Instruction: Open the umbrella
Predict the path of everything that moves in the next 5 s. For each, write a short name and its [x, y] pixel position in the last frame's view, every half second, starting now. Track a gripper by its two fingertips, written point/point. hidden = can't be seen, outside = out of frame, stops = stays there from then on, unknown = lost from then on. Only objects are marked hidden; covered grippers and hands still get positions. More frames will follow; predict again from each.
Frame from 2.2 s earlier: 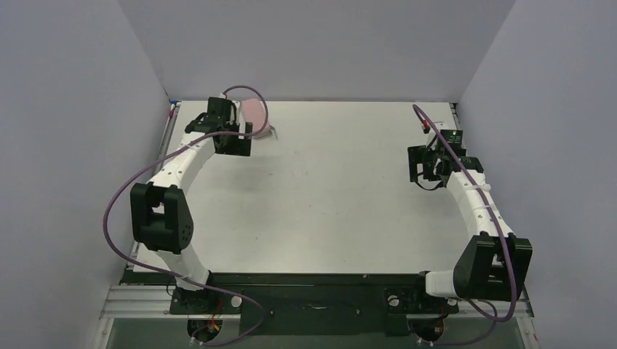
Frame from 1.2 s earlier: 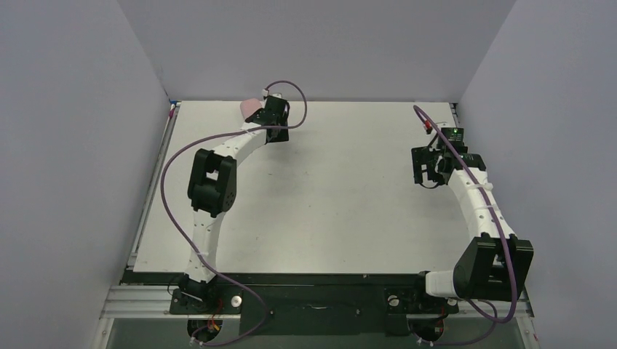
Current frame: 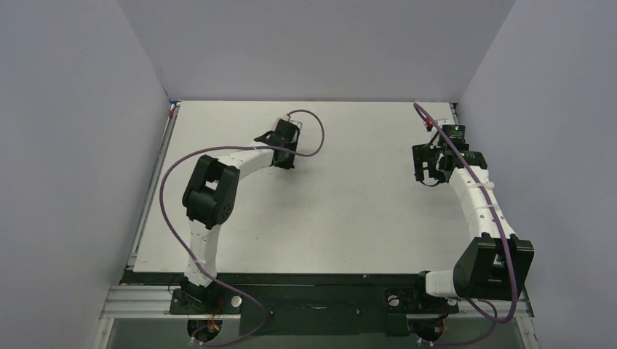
pink zippered umbrella case: hidden [319, 194] [322, 207] [320, 207] [321, 206] [324, 202] [330, 198] [339, 196] stops
robot's left gripper: [288, 165]/[288, 165] [313, 229]/[313, 229] [281, 190]/[292, 209] [255, 183]/[275, 189] [272, 197]/[280, 197] [293, 214]/[298, 213] [313, 199]/[323, 198] [327, 187]/[332, 187] [335, 187]/[339, 188] [305, 179]/[318, 177] [247, 143]/[269, 144]
robot's right gripper: [422, 175]/[450, 173] [413, 180]/[438, 173] [383, 186]/[403, 173] [345, 209]/[359, 193] [334, 195]/[346, 178] [334, 210]/[342, 201] [339, 219]/[347, 211] [365, 208]/[370, 186] [356, 200]/[352, 178] [353, 208]/[348, 184] [349, 209]/[345, 186]

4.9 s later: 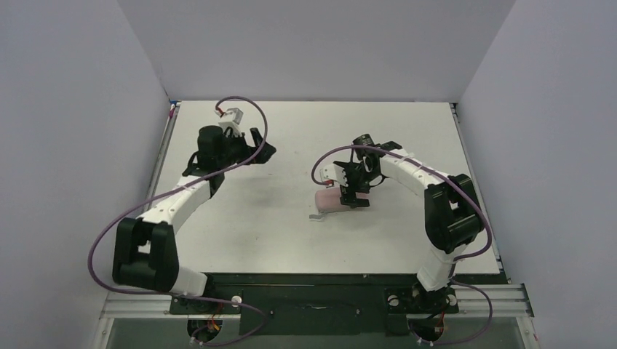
pink zippered umbrella case: [342, 200] [342, 200] [353, 202] [357, 207] [357, 207] [357, 207] [357, 207] [358, 210] stops
robot's left gripper: [255, 149]/[276, 149] [246, 166]/[268, 172] [293, 201]/[300, 210] [318, 208]/[321, 213] [329, 218]/[330, 220] [334, 216]/[335, 219] [332, 212]/[334, 215] [331, 214]/[331, 214] [327, 208]/[327, 208] [326, 221]/[329, 229] [331, 222]/[335, 229]
robot's right gripper: [350, 208]/[346, 185] [354, 210]/[350, 190] [366, 213]/[364, 197] [368, 216]/[366, 200] [367, 217]/[366, 200] [367, 217]/[366, 201] [368, 218]/[366, 201] [369, 218]/[367, 202] [374, 225]/[366, 210] [369, 221]/[363, 205] [369, 221]/[363, 205]

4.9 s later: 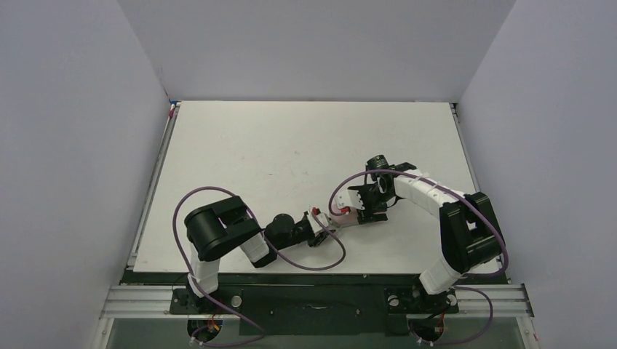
robot's left gripper: [331, 222]/[335, 229] [332, 222]/[334, 226] [333, 223]/[334, 225] [333, 223]/[333, 223] [331, 221]/[331, 221] [331, 225]/[331, 225] [343, 229]/[343, 229] [349, 230]/[349, 230] [347, 229]/[347, 229] [334, 211]/[334, 211] [323, 203]/[323, 203]
robot's right gripper: [369, 221]/[364, 205] [369, 221]/[364, 205] [369, 221]/[364, 205] [370, 221]/[364, 206] [371, 222]/[361, 209] [381, 213]/[370, 190] [379, 201]/[392, 189] [367, 206]/[378, 205] [360, 206]/[363, 204] [357, 207]/[358, 205] [358, 211]/[359, 209]

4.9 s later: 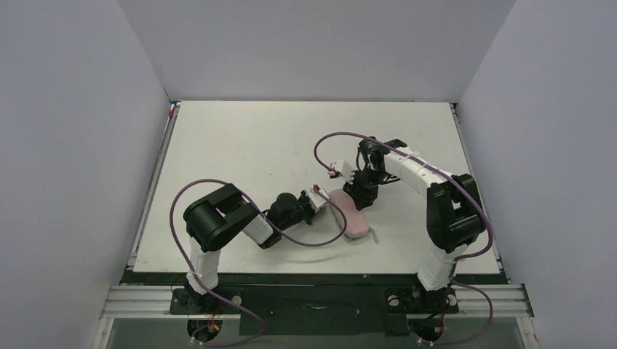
robot's left gripper: [325, 203]/[325, 203] [322, 208]/[322, 208] [321, 209]/[321, 209] [321, 211]/[321, 211] [323, 210]/[323, 210] [322, 206]/[323, 208] [321, 207]/[321, 207] [321, 210]/[321, 210] [325, 214]/[325, 214] stops
robot's right gripper: [358, 210]/[358, 207] [349, 205]/[353, 193] [333, 203]/[345, 193] [330, 206]/[343, 196] [330, 206]/[343, 196] [330, 206]/[343, 196] [332, 205]/[340, 197] [337, 207]/[337, 196] [346, 202]/[349, 185] [345, 219]/[354, 206] [349, 219]/[350, 211]

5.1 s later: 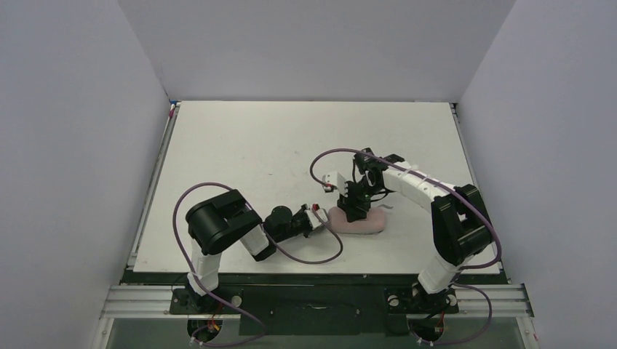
pink zippered umbrella case: [357, 221] [357, 220] [365, 218] [370, 215] [363, 205] [354, 208] [353, 214] [356, 211] [352, 213] stops
folded lavender umbrella: hidden hidden [367, 222] [373, 221] hidden hidden hidden hidden [359, 211] stops
robot's left gripper: [327, 215]/[327, 215] [329, 219]/[329, 219] [336, 222]/[336, 222] [346, 221]/[346, 221] [349, 230]/[349, 230] [340, 229]/[340, 229] [337, 216]/[337, 216] [326, 198]/[333, 208] [306, 180]/[320, 190] [283, 185]/[298, 184] [263, 189]/[277, 184]
robot's right gripper: [348, 221]/[349, 213] [351, 221]/[348, 205] [384, 187]/[402, 180] [375, 219]/[394, 226] [369, 207]/[370, 207] [360, 208]/[361, 208] [359, 215]/[359, 214] [359, 207]/[365, 203] [350, 209]/[352, 207] [321, 215]/[324, 211] [314, 218]/[324, 207]

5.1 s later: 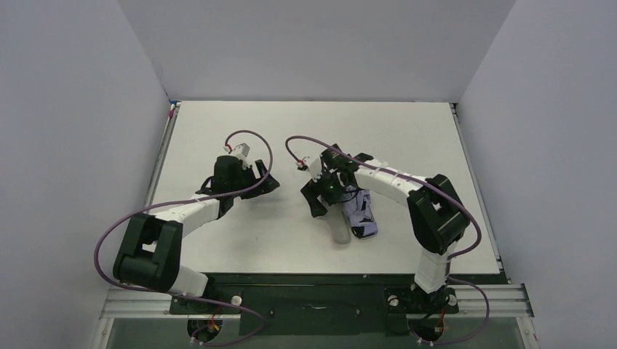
pink zippered umbrella case: [348, 215] [350, 214] [343, 218] [335, 223] [325, 232] [318, 240] [325, 245] [327, 237] [327, 239] [324, 238] [321, 238]
folded lavender umbrella: [359, 211] [359, 211] [351, 214] [343, 217] [330, 224] [322, 232] [331, 237] [331, 230] [331, 230] [327, 222] [319, 205]
robot's left gripper: [263, 188]/[278, 184] [264, 173]/[281, 172] [259, 174]/[280, 174] [231, 171]/[254, 168] [223, 170]/[246, 166] [224, 176]/[247, 173] [222, 172]/[246, 171] [222, 172]/[246, 172] [222, 172]/[246, 172] [222, 169]/[246, 171] [226, 157]/[249, 159]
robot's right gripper: [313, 215]/[325, 202] [343, 173]/[359, 164] [350, 217]/[366, 206] [335, 225]/[343, 213] [327, 231]/[330, 218] [319, 241]/[320, 226] [331, 233]/[331, 232] [321, 231]/[325, 209] [315, 230]/[318, 221] [314, 217]/[314, 217] [312, 172]/[312, 172]

